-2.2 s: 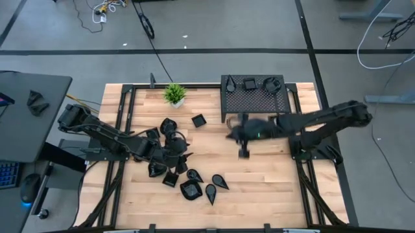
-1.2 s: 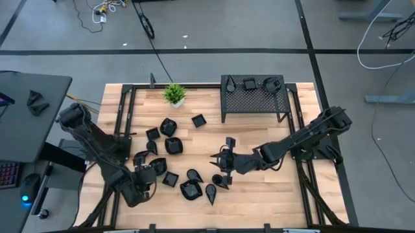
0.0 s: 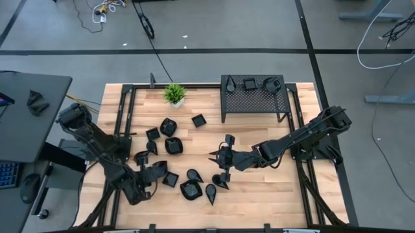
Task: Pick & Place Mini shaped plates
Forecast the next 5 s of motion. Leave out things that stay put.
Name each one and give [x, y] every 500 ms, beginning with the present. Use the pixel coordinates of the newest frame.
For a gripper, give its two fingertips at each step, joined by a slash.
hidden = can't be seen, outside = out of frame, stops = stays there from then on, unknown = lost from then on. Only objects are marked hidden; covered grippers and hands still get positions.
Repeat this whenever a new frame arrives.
black rounded mini plate: [159, 169] [171, 163] [193, 166] [194, 166] [196, 165] [196, 162] [210, 151] [250, 109] [254, 93] hidden hidden
robot's left gripper: [155, 178]/[155, 179] [167, 171]/[167, 172] [184, 173]/[184, 174] [186, 173]/[186, 173] [187, 171]/[187, 171] [192, 164]/[190, 169] [181, 139]/[181, 149] [174, 136]/[176, 144] [176, 139]/[178, 147] [178, 140]/[181, 148] [179, 144]/[181, 152]
robot's right gripper: [209, 158]/[209, 154] [201, 167]/[201, 161] [209, 174]/[204, 165] [205, 172]/[202, 165] [204, 170]/[203, 168] [204, 169]/[204, 168] [216, 158]/[216, 157] [251, 118]/[252, 117] [265, 89]/[265, 88] stops

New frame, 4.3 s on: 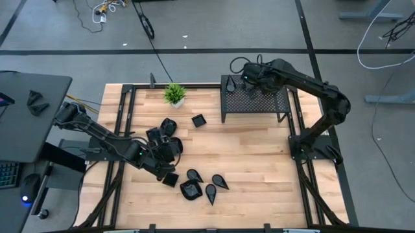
robot's right gripper: [266, 86]/[266, 86] [265, 84]/[266, 84] [267, 90]/[267, 90] [265, 90]/[265, 89] [266, 89]/[266, 89] [265, 90]/[267, 89] [267, 94]/[270, 91] [267, 94]/[267, 94] stops

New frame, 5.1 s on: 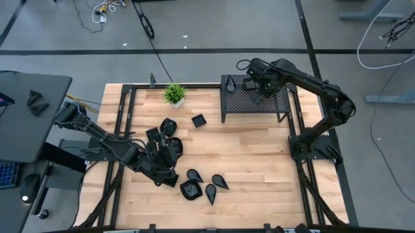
robot's left gripper: [180, 145]/[183, 153] [180, 145]/[183, 153] [181, 145]/[183, 153] [181, 145]/[183, 153] [181, 145]/[183, 153] [181, 145]/[183, 153] [181, 145]/[183, 153] [176, 159]/[175, 167] [167, 178]/[164, 186] [166, 179]/[163, 186] [167, 179]/[165, 182]
robot's right gripper: [265, 93]/[265, 93] [262, 97]/[262, 97] [265, 94]/[265, 94] [265, 94]/[265, 94] [266, 94]/[266, 94] [258, 94]/[259, 94] [213, 126]/[214, 125] [217, 162]/[218, 158] [217, 156]/[218, 150] [216, 152]/[217, 147] [216, 152]/[217, 147]

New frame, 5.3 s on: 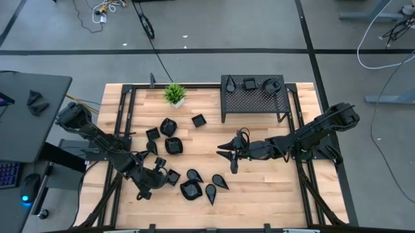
black square mini plate: [172, 177] [172, 177] [172, 177] [174, 174] [181, 168] [189, 162] [192, 161] [193, 162] [215, 145] [251, 96] [251, 84]
robot's left gripper: [167, 181]/[167, 182] [169, 181]/[167, 185] [168, 180]/[168, 182] [170, 179]/[170, 179] [180, 166]/[180, 166] [185, 165]/[185, 165] [187, 163]/[187, 163] [188, 163]/[188, 164] [189, 145]/[189, 153] [189, 146]/[189, 152] [191, 148]/[191, 153]
robot's right gripper: [216, 152]/[217, 147] [216, 152]/[217, 147] [216, 152]/[217, 147] [216, 153]/[217, 148] [205, 163]/[205, 156] [195, 170]/[194, 163] [195, 168]/[194, 166] [195, 167]/[195, 167] [215, 149]/[215, 149] [249, 93]/[249, 92] [248, 86]/[248, 86]

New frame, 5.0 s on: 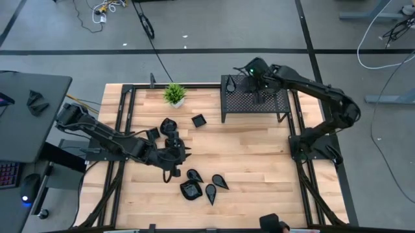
robot's right gripper: [248, 86]/[248, 86] [248, 87]/[248, 87] [250, 90]/[249, 86] [252, 90]/[252, 89] [247, 89]/[247, 88] [227, 115]/[227, 114] [215, 169]/[215, 167] [223, 202]/[219, 188] [224, 193]/[222, 179] [225, 183]/[225, 170] [220, 173]/[220, 160]

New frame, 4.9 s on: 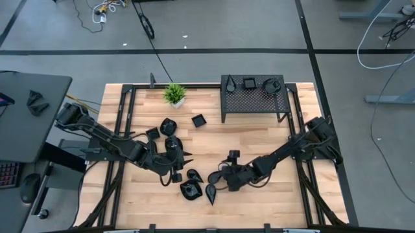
black teardrop mini plate: [215, 177] [210, 174] [207, 173] [207, 173] [207, 173] [207, 173] [207, 173] [206, 173] [206, 170] [206, 166] [206, 165]
robot's left gripper: [192, 154]/[193, 159] [192, 154]/[193, 159] [192, 155]/[193, 159] [192, 160]/[193, 164] [194, 159]/[195, 164] [198, 163]/[199, 168] [201, 165]/[203, 169] [201, 165]/[203, 169] [201, 165]/[203, 170] [200, 165]/[201, 169] [182, 150]/[182, 153]
robot's right gripper: [221, 174]/[222, 161] [209, 166]/[209, 153] [211, 180]/[211, 167] [216, 186]/[216, 172] [217, 187]/[216, 175] [217, 182]/[218, 171] [210, 183]/[213, 169] [207, 180]/[210, 167] [205, 176]/[208, 164] [206, 168]/[209, 157] [208, 170]/[209, 157]

